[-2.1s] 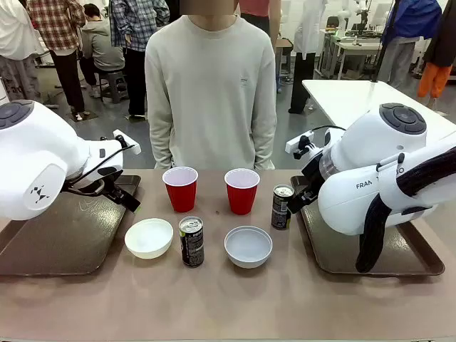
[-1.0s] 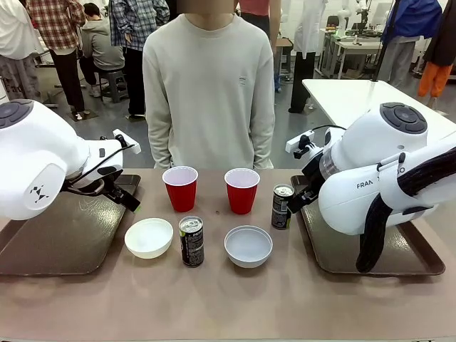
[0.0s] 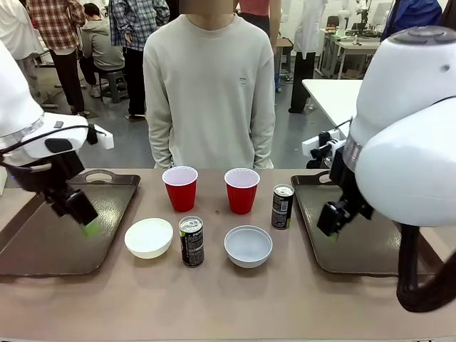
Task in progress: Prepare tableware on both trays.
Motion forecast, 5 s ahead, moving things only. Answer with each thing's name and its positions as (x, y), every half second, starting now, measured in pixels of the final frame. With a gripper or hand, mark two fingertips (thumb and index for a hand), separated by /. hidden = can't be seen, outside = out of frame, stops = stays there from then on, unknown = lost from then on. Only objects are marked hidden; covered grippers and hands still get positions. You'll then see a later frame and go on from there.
black soda can: (192, 242) (192, 242) (192, 242) (192, 242) (192, 242) (192, 242) (192, 242) (192, 242) (192, 242) (193, 216) (198, 147)
hand on the right: outside outside outside outside outside outside outside outside (180, 215)/(204, 237) (190, 195)/(200, 217) (205, 136)/(197, 150)
robot's left gripper: (94, 229)/(69, 212) (91, 238)/(65, 221) (85, 174)/(77, 179) (16, 163)/(17, 183) outside outside outside outside (30, 167)/(8, 181) (79, 180)/(45, 179) (84, 184)/(50, 181)
robot's right gripper: (362, 216)/(328, 236) (372, 221)/(336, 242) (380, 198)/(347, 198) (437, 191)/(427, 167) (450, 228)/(441, 206) stops

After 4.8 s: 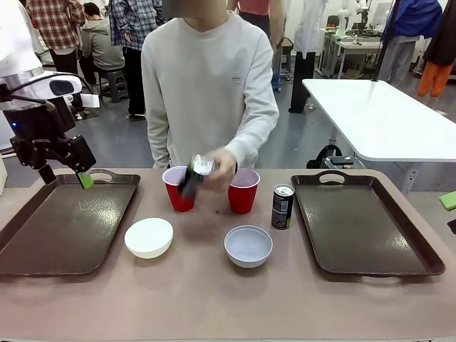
black soda can: (196, 177) (202, 103) (263, 136) (323, 170) (360, 190) stops
white bowl: (149, 238) (149, 238) (149, 238) (149, 238) (150, 238) (152, 237) (155, 236) (156, 224) (141, 205) (124, 200) (85, 203)
red plastic cup: (181, 188) (181, 188) (181, 188) (181, 188) (181, 188) (181, 188) (181, 188) (181, 188) (181, 188) (185, 188) (169, 180)
hand on the left: outside outside outside outside outside outside outside (168, 165)/(163, 171) (179, 154)/(176, 164) (191, 170)/(174, 181) (178, 173)/(154, 186)
hand on the right: (198, 160)/(203, 180) (214, 100)/(187, 105) (268, 133)/(258, 138) (321, 167)/(329, 170) (353, 187)/(372, 190) outside outside outside outside outside outside
robot's left gripper: (87, 186)/(53, 182) (105, 204)/(73, 195) (146, 235)/(115, 223) (150, 224)/(119, 215) (151, 234)/(129, 228) (147, 232)/(136, 229) (139, 232)/(138, 232) (138, 223)/(137, 222) (116, 196)/(115, 196) (117, 199)/(116, 199) (58, 200)/(57, 200)

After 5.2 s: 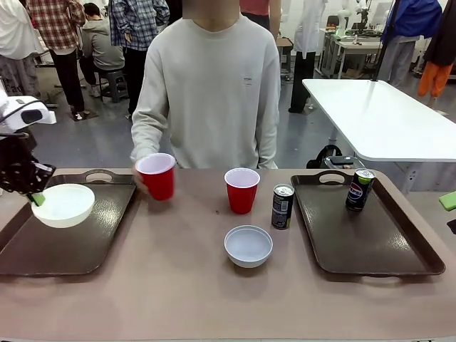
white bowl: (63, 205) (58, 209) (54, 213) (53, 218) (67, 224) (73, 233) (69, 235) stops
red plastic cup: (157, 175) (129, 182) (101, 189) (78, 194) stops
red plastic cup: (242, 190) (242, 190) (242, 190) (242, 190) (242, 190) (242, 190) (242, 190) (242, 190) (242, 190) (241, 190) (232, 176)
hand on the right: outside outside outside outside outside outside outside (244, 152)/(245, 160) (241, 163)/(255, 181) (233, 177)/(257, 196) (220, 170)/(241, 189)
robot's left gripper: (39, 202)/(38, 202) (35, 205)/(33, 205) (28, 210)/(26, 209) (27, 211)/(25, 211) (47, 224)/(45, 224) (59, 229)/(45, 229) (66, 227)/(35, 228) (77, 207)/(48, 211) (50, 168)/(36, 188) (31, 166)/(22, 193) (28, 161)/(18, 188)
robot's right gripper: (452, 229)/(442, 205) (452, 229)/(442, 205) (452, 229)/(442, 205) (452, 229)/(442, 205) (452, 229)/(442, 205) (452, 229)/(442, 205) (452, 229)/(442, 205) (452, 229)/(442, 205) (452, 229)/(442, 205) (452, 229)/(442, 205) (451, 225)/(429, 205)

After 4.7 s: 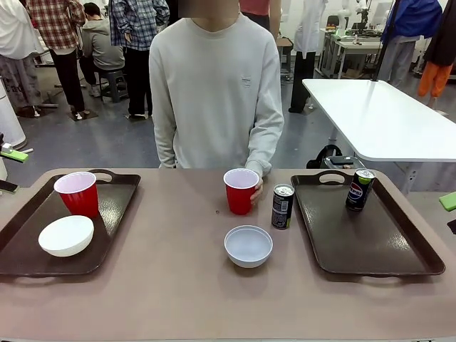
red plastic cup: (241, 190) (226, 167) (216, 121) (207, 76) (265, 127) (323, 179) (334, 191) stops
hand on the right: (229, 182)/(254, 197) (214, 162)/(232, 183) (219, 122)/(211, 135) (224, 82)/(189, 87) (266, 127)/(260, 133) (307, 173)/(332, 180) (316, 170)/(330, 177) (316, 158)/(313, 166) outside outside outside
robot's right gripper: (452, 229)/(442, 205) (433, 224)/(396, 211) (375, 232)/(329, 227) (368, 226)/(322, 220) (348, 213)/(306, 207) (397, 267)/(349, 267) (439, 275)/(384, 276) (418, 272)/(368, 270) (327, 233)/(286, 225) (298, 220)/(260, 216) (297, 235)/(260, 232)

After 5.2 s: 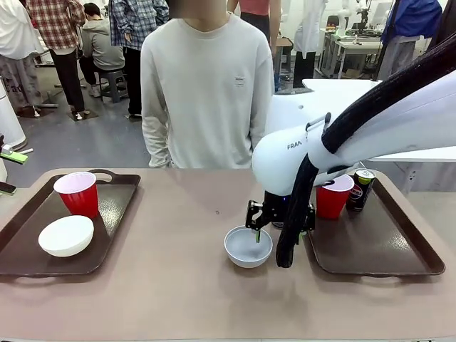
gray bowl: (248, 247) (248, 247) (250, 249) (256, 256) (316, 291) (330, 284) (332, 262) (346, 248) (354, 243) (354, 242) (353, 236)
black soda can: (282, 207) hidden hidden hidden (281, 206) (236, 140) (206, 90) (183, 98) (118, 168) (109, 175) (105, 177)
hand on the left: outside (192, 166)/(185, 170) (238, 169)/(238, 182) (279, 194)/(279, 212) (281, 192)/(284, 212) (232, 137)/(244, 152) (197, 86)/(220, 95) (169, 93)/(192, 102) (128, 162)/(105, 167) (101, 153)/(92, 159) outside
robot's right gripper: (294, 243)/(258, 240) (285, 247)/(267, 247) (283, 248)/(268, 249) (281, 258)/(279, 258) (342, 286)/(340, 286) (359, 280)/(358, 280) (359, 268)/(357, 268) (376, 242)/(374, 242) (377, 243)/(376, 243) (377, 244)/(375, 243) (376, 238)/(374, 238)

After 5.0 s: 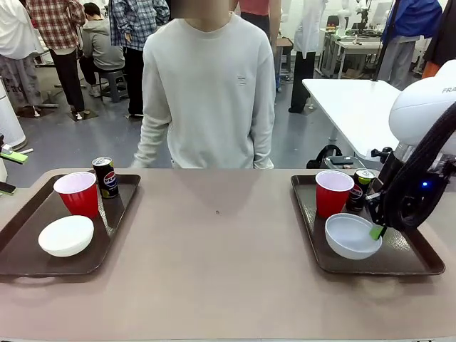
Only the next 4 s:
gray bowl: (353, 236) (353, 222) (355, 235) (357, 236) (359, 237) stops
robot's right gripper: (376, 238)/(374, 238) (374, 225)/(373, 225) (392, 233)/(362, 228) (393, 231)/(364, 227) (405, 228)/(366, 223) (417, 235)/(376, 228) (441, 215)/(433, 191) (438, 218)/(438, 175) (444, 220)/(438, 178)

